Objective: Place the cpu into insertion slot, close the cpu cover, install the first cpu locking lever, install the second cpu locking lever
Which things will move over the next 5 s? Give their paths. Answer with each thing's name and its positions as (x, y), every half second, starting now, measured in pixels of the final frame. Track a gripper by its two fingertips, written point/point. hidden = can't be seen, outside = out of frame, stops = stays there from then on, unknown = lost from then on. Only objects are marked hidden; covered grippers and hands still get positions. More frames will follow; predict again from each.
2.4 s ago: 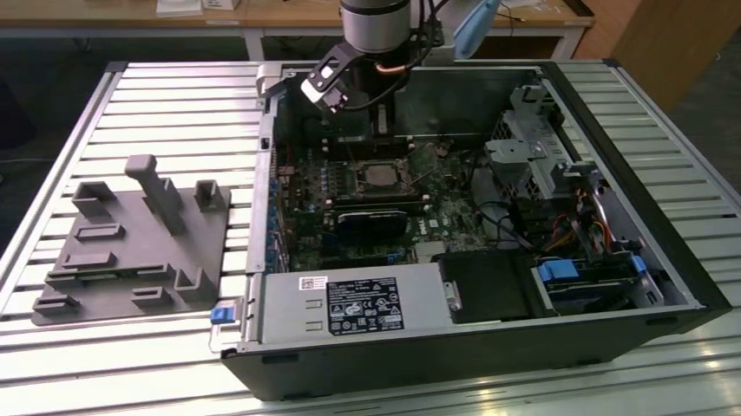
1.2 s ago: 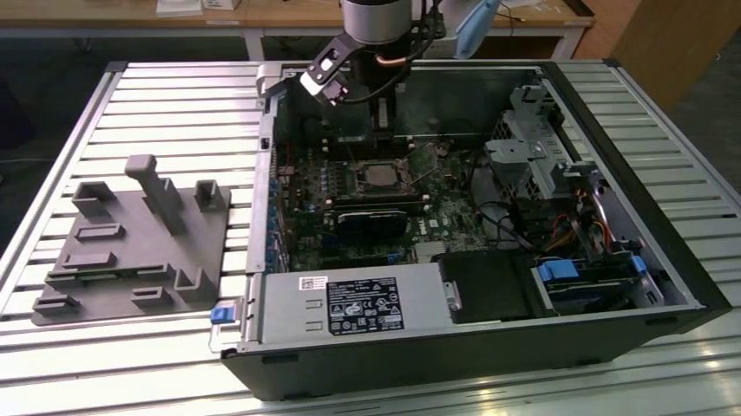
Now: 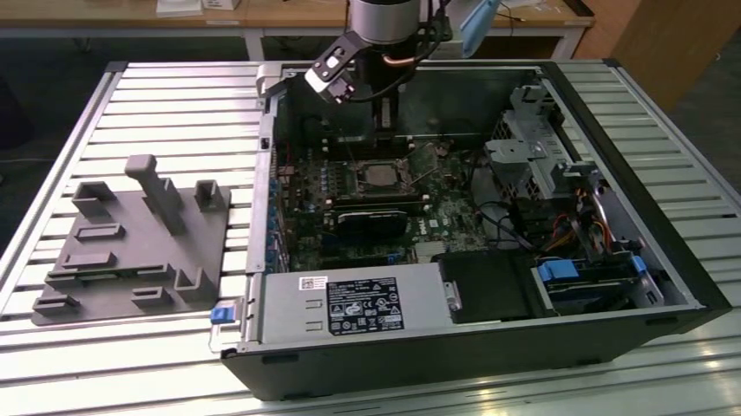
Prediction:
gripper: (385, 152)/(385, 152) (389, 152)/(389, 151) (397, 151)/(397, 151) (406, 151)/(406, 151) (416, 150)/(415, 150) (426, 150)/(426, 150) (436, 150)/(436, 149) (445, 150)/(445, 149) (448, 152)/(448, 152) (449, 156)/(449, 156) (448, 160)/(448, 160)

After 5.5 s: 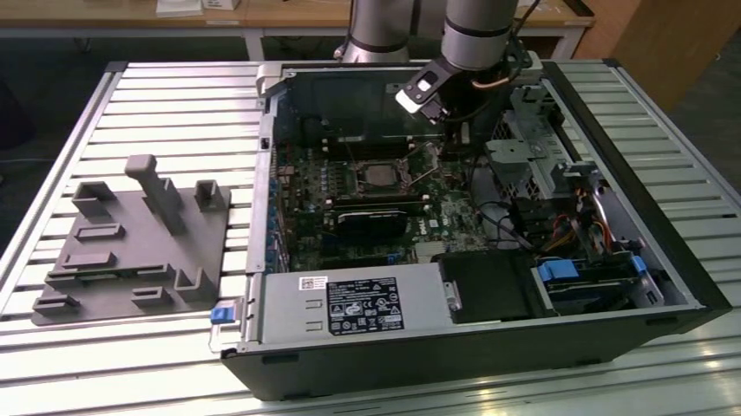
metal CPU cover: (421, 163) (421, 162) (421, 162) (420, 161) (418, 161) (416, 160) (414, 159) (411, 158) (408, 158) (401, 160) (389, 168)
gripper: (447, 163)/(447, 163) (447, 163)/(447, 163) (441, 164)/(441, 164) (434, 164)/(434, 164) (432, 164)/(432, 164) (430, 163)/(430, 163) (429, 162)/(429, 161) (425, 161)/(425, 161) (419, 161)/(419, 161) (414, 162)/(414, 161) (411, 162)/(411, 162)

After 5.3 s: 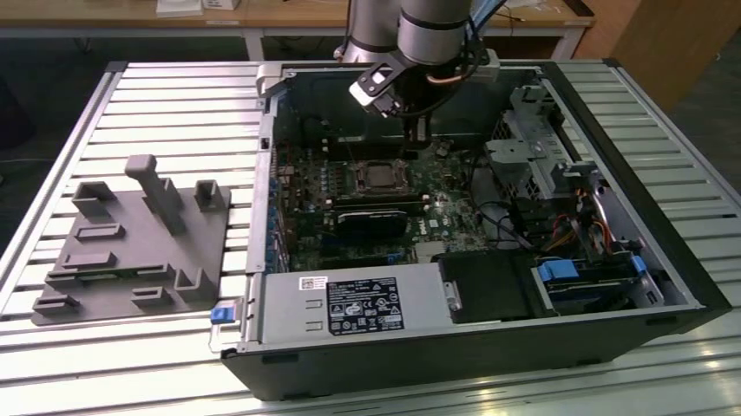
gripper: (409, 162)/(409, 162) (405, 162)/(405, 162) (398, 164)/(398, 164) (393, 167)/(393, 167) (388, 170)/(388, 170) stops

